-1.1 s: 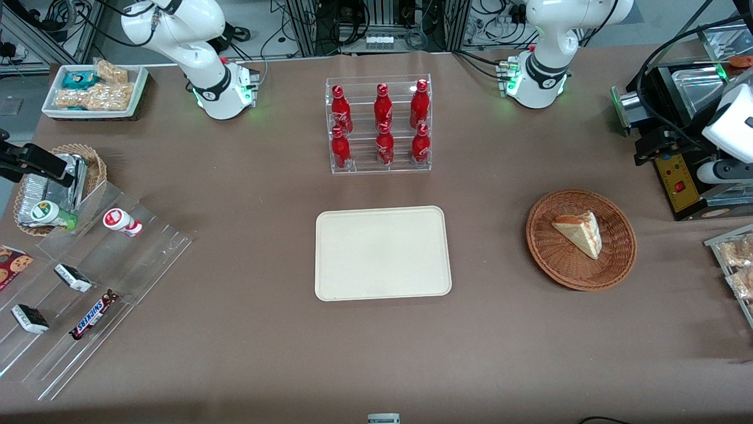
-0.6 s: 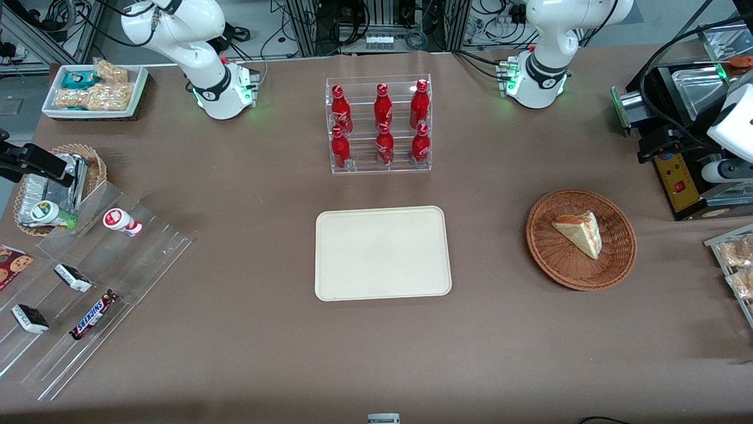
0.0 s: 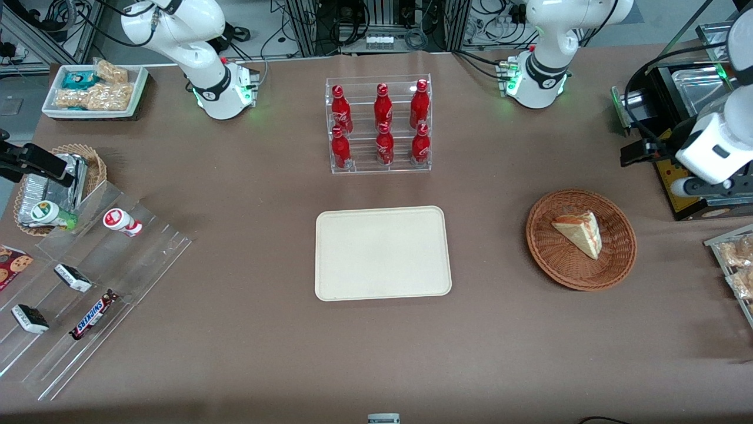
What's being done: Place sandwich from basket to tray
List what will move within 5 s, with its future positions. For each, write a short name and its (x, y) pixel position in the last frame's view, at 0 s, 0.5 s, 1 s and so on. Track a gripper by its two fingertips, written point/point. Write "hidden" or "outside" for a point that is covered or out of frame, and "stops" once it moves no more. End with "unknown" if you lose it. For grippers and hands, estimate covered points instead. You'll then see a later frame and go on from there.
wrapped triangular sandwich: (580, 233) (580, 233) (580, 233) (580, 233) (580, 233) (579, 233) (540, 233) (464, 233) (403, 246) (379, 252) (375, 254)
gripper: (624, 162)/(669, 160) (610, 190)/(652, 187) (601, 213)/(635, 202) (595, 227)/(615, 204) (585, 237)/(598, 212) (579, 233)/(586, 219) (558, 228)/(563, 222) (460, 221)/(464, 218) (398, 229)/(402, 228) (376, 240)/(381, 239) (369, 244)/(382, 241)

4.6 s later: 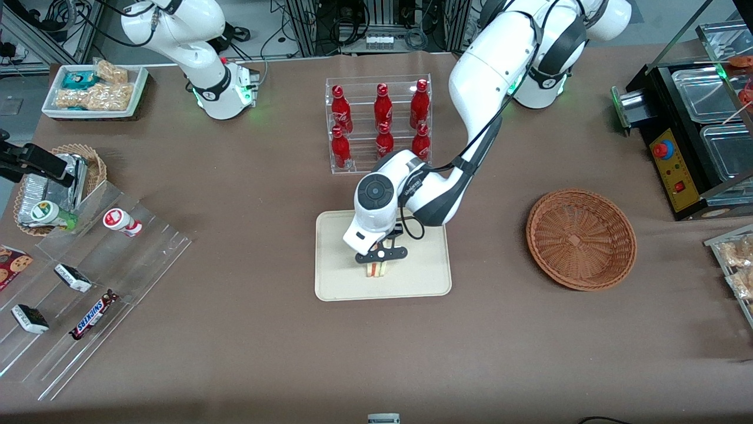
gripper: (375, 241)/(380, 240) (365, 243)/(385, 239) (377, 216)/(414, 208) (454, 227)/(493, 218) (517, 209)/(560, 206) (549, 180)/(596, 179) (587, 182)/(633, 182) (613, 180)/(660, 182) (622, 173)/(671, 176) (621, 164)/(671, 168) (627, 163)/(677, 167)

